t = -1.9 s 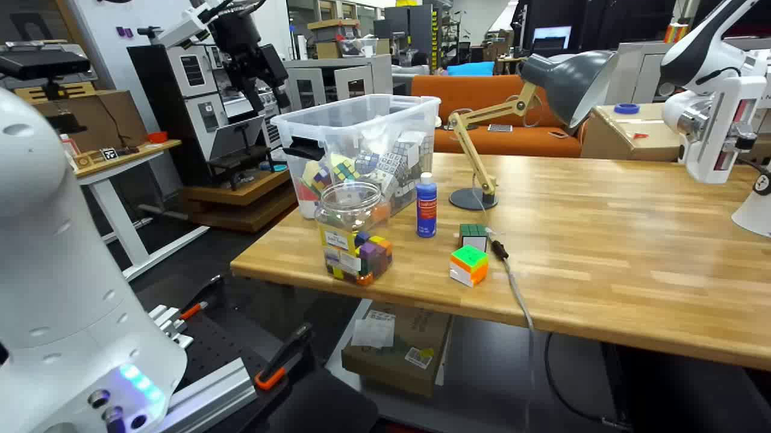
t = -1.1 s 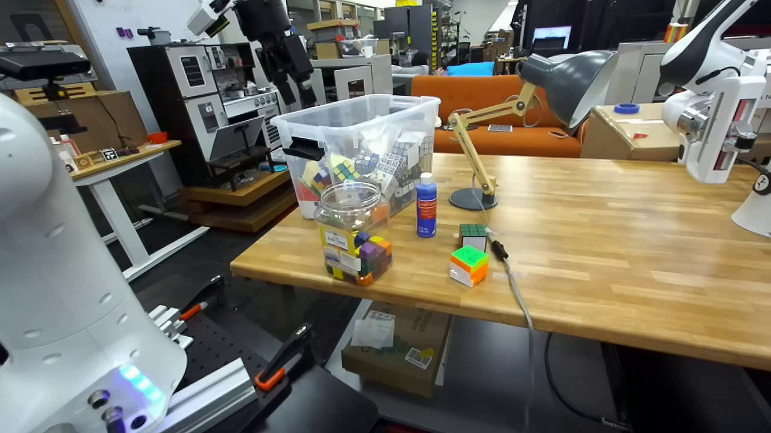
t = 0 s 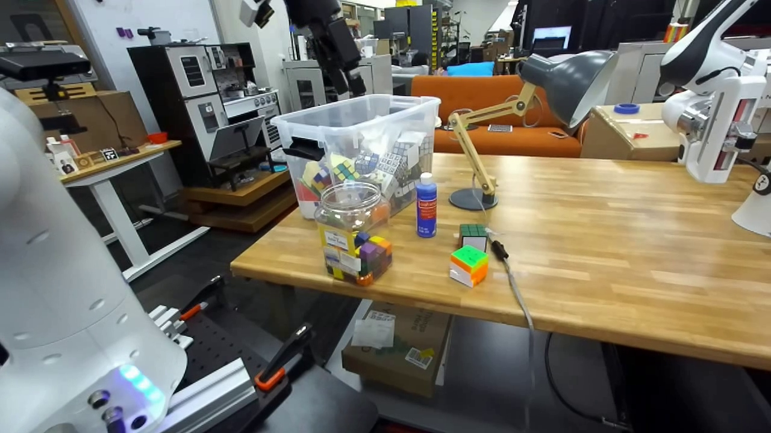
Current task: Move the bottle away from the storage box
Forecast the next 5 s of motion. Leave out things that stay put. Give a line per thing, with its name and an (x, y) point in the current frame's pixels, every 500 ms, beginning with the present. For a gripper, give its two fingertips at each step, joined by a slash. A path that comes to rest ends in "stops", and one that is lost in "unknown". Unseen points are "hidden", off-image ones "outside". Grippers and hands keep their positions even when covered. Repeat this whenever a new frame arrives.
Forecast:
gripper: (361, 92)/(344, 92) (393, 115)/(376, 112) (394, 114)/(376, 111) (415, 117)/(395, 112) (436, 145)/(417, 137) (438, 146)/(418, 138) (435, 154)/(416, 146) (432, 187)/(415, 176) (438, 188)/(421, 176) (433, 197)/(417, 186) (434, 194)/(423, 187)

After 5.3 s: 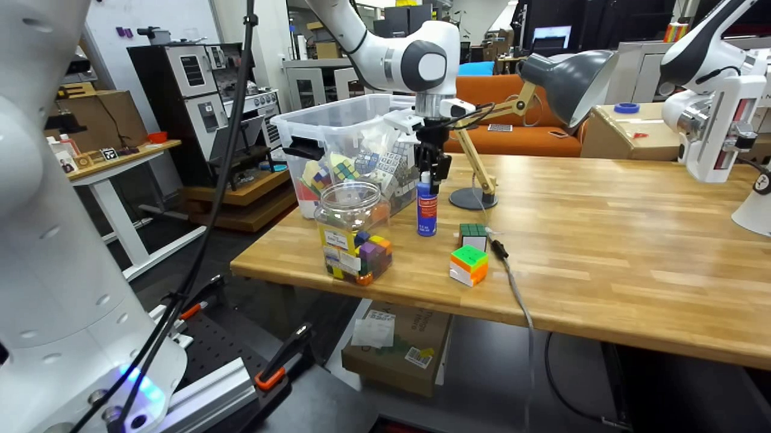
blue bottle with white cap: (426, 206) (437, 195) (457, 173) (506, 164) (538, 168) (542, 180) (546, 192) (550, 207) (544, 224) (539, 237) (548, 243)
gripper: (434, 194)/(424, 187) (440, 193)/(430, 186) (464, 160)/(454, 154) (513, 148)/(505, 140) (542, 152)/(541, 142) (541, 152)/(541, 141) (546, 175)/(549, 164) (551, 192)/(558, 182) (546, 214)/(555, 204) (537, 224)/(546, 215) (548, 230)/(557, 220)

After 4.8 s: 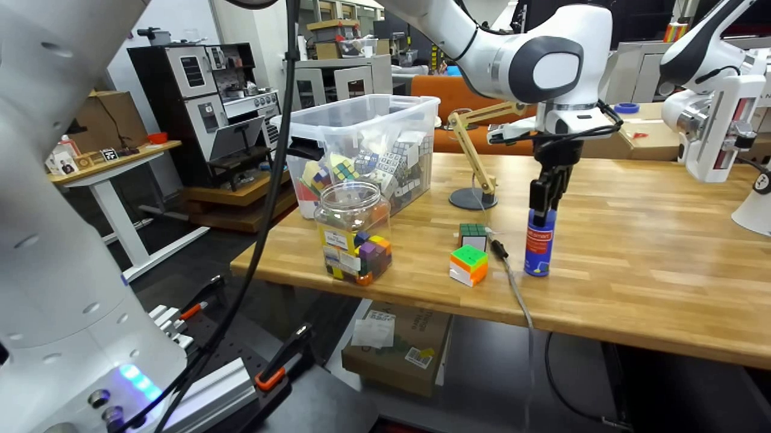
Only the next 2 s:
blue bottle with white cap: (541, 239) (559, 248) (565, 251) stops
gripper: (541, 226)/(550, 217) (560, 235)/(570, 225) (567, 235)/(579, 222) (567, 195)/(582, 176) (554, 171)/(567, 153)

